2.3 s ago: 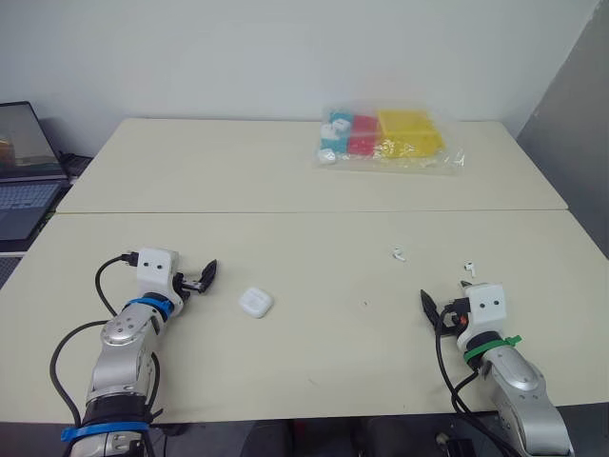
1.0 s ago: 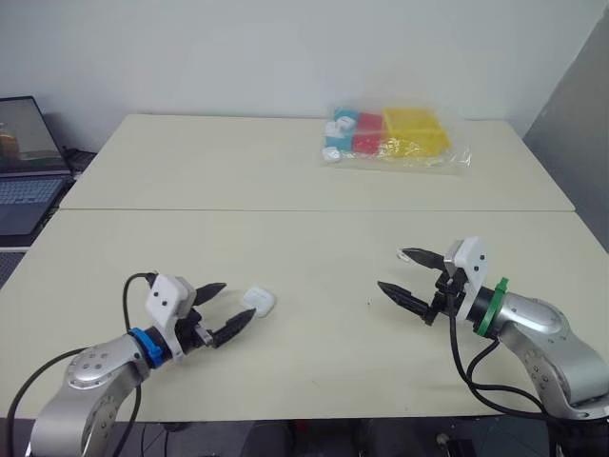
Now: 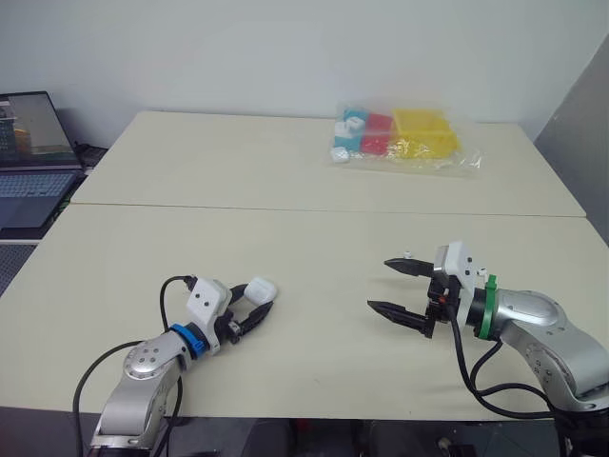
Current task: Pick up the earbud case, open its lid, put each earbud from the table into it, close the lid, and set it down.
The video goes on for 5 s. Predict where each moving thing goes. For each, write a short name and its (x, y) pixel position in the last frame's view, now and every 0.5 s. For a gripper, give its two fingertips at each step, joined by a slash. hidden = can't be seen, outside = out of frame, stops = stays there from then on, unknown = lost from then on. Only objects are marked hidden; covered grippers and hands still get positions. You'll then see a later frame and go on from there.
white earbud case: (261, 291) (287, 269) (313, 246) (340, 224) (347, 226) (355, 228) (355, 229) (360, 233) (361, 243) (359, 253) (356, 258)
left gripper: (249, 284)/(273, 302) (279, 257)/(296, 282) (310, 230)/(319, 263) (340, 204)/(343, 244) (348, 206)/(348, 247) (357, 208)/(353, 249) (357, 209)/(355, 250) (359, 213)/(355, 265) (353, 219)/(349, 270) (349, 229)/(345, 275) (351, 238)/(348, 282)
right gripper: (367, 302)/(383, 263) (367, 283)/(382, 254) (366, 265)/(380, 245) (365, 247)/(379, 236) (354, 245)/(369, 237) (343, 244)/(359, 237) (345, 241)/(359, 237) (352, 244)/(363, 238) (355, 254)/(366, 240) (356, 264)/(365, 244) (353, 269)/(360, 249)

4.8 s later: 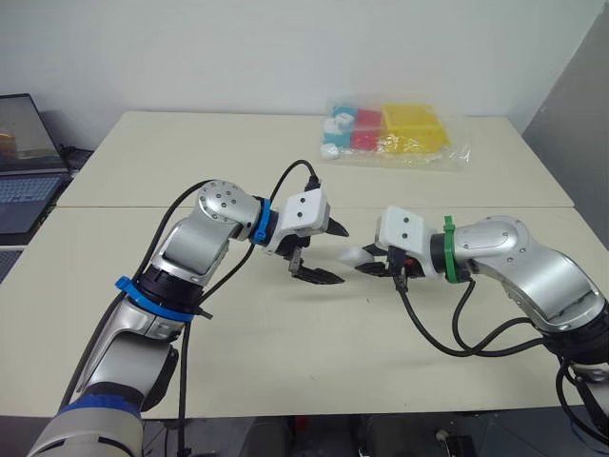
white earbud case: (357, 257) (354, 260) (351, 264) (350, 262) (351, 261) (352, 264) (353, 267) (353, 275) (343, 221) (347, 211) (349, 215)
left gripper: (349, 236)/(345, 282) (354, 242)/(351, 282) (350, 253)/(351, 276) (348, 250)/(351, 280) (350, 249)/(354, 280) (349, 253)/(353, 278) (349, 257)/(352, 277) (347, 265)/(351, 284) (337, 215)/(343, 229) (343, 208)/(350, 221) (344, 210)/(351, 224)
right gripper: (354, 268)/(362, 248) (352, 270)/(359, 250) (349, 275)/(357, 255) (349, 272)/(357, 252) (350, 271)/(357, 251) (351, 274)/(358, 254) (352, 277)/(358, 258) (351, 287)/(356, 243) (382, 231)/(404, 197) (356, 227)/(380, 184) (358, 222)/(383, 179)

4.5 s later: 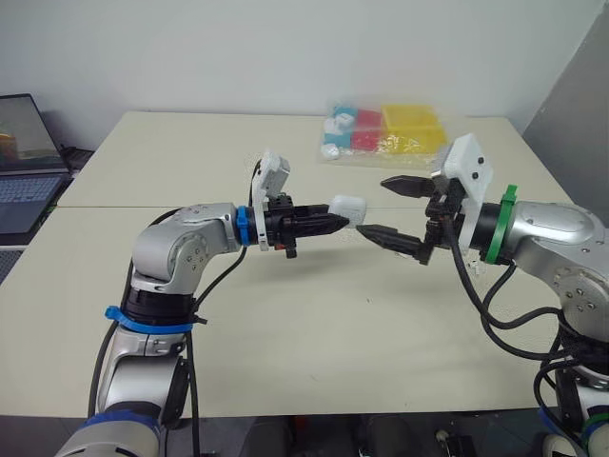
left gripper: (343, 208)/(350, 221) (344, 210)/(351, 224) (344, 212)/(352, 228) (346, 215)/(353, 230) (346, 216)/(354, 232) (340, 212)/(347, 226) (338, 212)/(347, 225) (341, 218)/(351, 232) (347, 218)/(357, 232) stops
right gripper: (356, 227)/(380, 184) (358, 222)/(383, 179) (360, 218)/(385, 173) (361, 213)/(387, 169) (362, 211)/(388, 170) (395, 206)/(421, 178) (440, 231)/(455, 220) (454, 257)/(466, 252) (454, 259)/(477, 256) (456, 262)/(480, 257) (464, 269)/(481, 263)

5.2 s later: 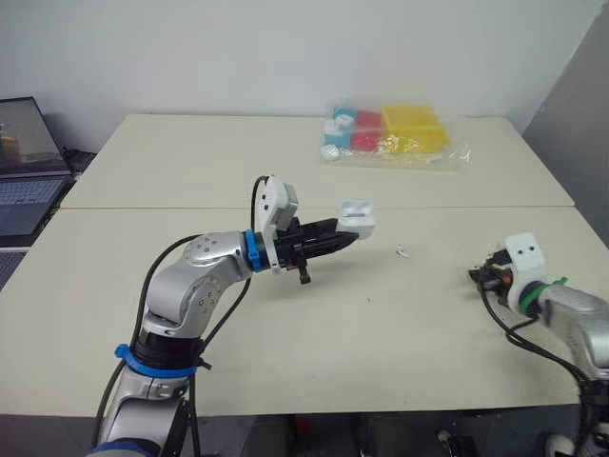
white earbud case: (356, 219) (354, 229) (355, 233) (355, 235) (354, 236) (354, 237) (353, 237) (353, 238) (354, 239) (351, 238) (357, 207)
white earbud: (479, 269) (526, 335) (534, 335) (541, 335) (543, 341) (543, 340) (542, 339) (540, 337) (536, 333) (478, 266) (409, 167)
left gripper: (349, 220)/(360, 235) (347, 230)/(358, 246) (348, 234)/(358, 249) (348, 236)/(359, 251) (348, 236)/(359, 251) (348, 237)/(358, 252) (348, 237)/(358, 252) (347, 237)/(358, 253) (347, 238)/(358, 253) (344, 237)/(354, 253) (351, 207)/(362, 221)
right gripper: (469, 272)/(483, 266) (520, 341)/(522, 329) (527, 342)/(527, 329) (534, 347)/(529, 327) (538, 361)/(527, 319) (537, 358)/(528, 322) (537, 354)/(530, 324) (534, 349)/(529, 326) (528, 341)/(525, 326) (468, 271)/(470, 260) (399, 171)/(407, 160)

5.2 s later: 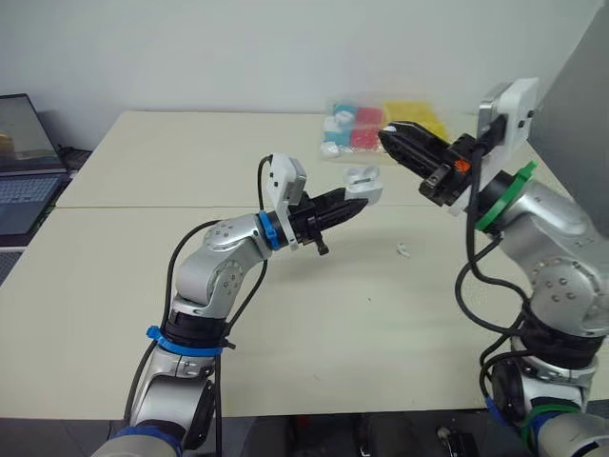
white earbud case: (363, 187) (364, 176) (361, 173) (363, 175) (363, 176) (363, 176) (360, 177) (356, 177) (338, 188) (328, 193) (331, 190)
white earbud: (388, 130) (377, 138) (379, 149) (379, 150) (376, 161) (372, 163) (368, 165) (364, 168) (346, 178) (336, 183) (339, 180)
left gripper: (357, 188)/(368, 200) (358, 178)/(370, 191) (354, 176)/(366, 189) (356, 177)/(368, 190) (356, 178)/(369, 191) (356, 178)/(369, 191) (353, 178)/(366, 192) (349, 179)/(362, 192) (333, 189)/(344, 202) (323, 194)/(335, 207) (326, 191)/(338, 204)
right gripper: (378, 133)/(389, 123) (367, 139)/(379, 130) (369, 149)/(381, 140) (368, 151)/(381, 142) (367, 162)/(379, 153) (363, 163)/(383, 152) (379, 164)/(399, 150) (399, 165)/(418, 147) (398, 213)/(412, 200) (396, 245)/(408, 235) (394, 249)/(404, 241)

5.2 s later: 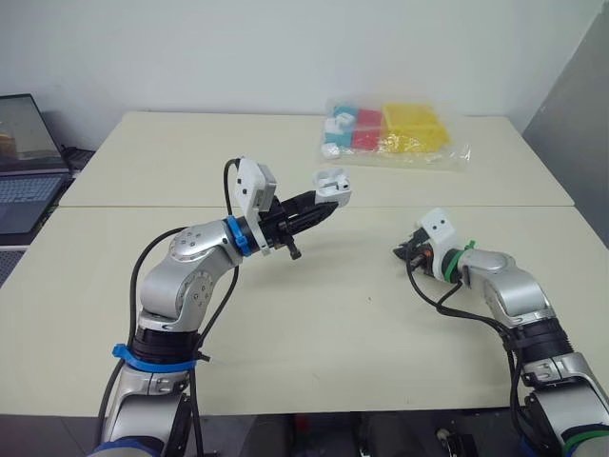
white earbud case: (332, 189) (330, 196) (332, 201) (334, 201) stops
white earbud: (340, 179) (338, 187) (340, 191) (342, 191) stops
white earbud: (402, 249) (463, 299) (541, 340) (545, 340) (550, 344) (547, 340) (546, 339) stops
left gripper: (326, 190)/(339, 203) (324, 197)/(337, 210) (326, 202)/(339, 214) (327, 202)/(340, 214) (327, 204)/(340, 216) stops
right gripper: (393, 251)/(402, 244) (458, 304)/(462, 293) (536, 347)/(535, 334) (540, 347)/(539, 334) (544, 356)/(542, 322) (549, 366)/(541, 314) (548, 365)/(539, 314) (546, 363)/(538, 315) (543, 349)/(539, 326) (541, 345)/(537, 329) (540, 345)/(536, 329)

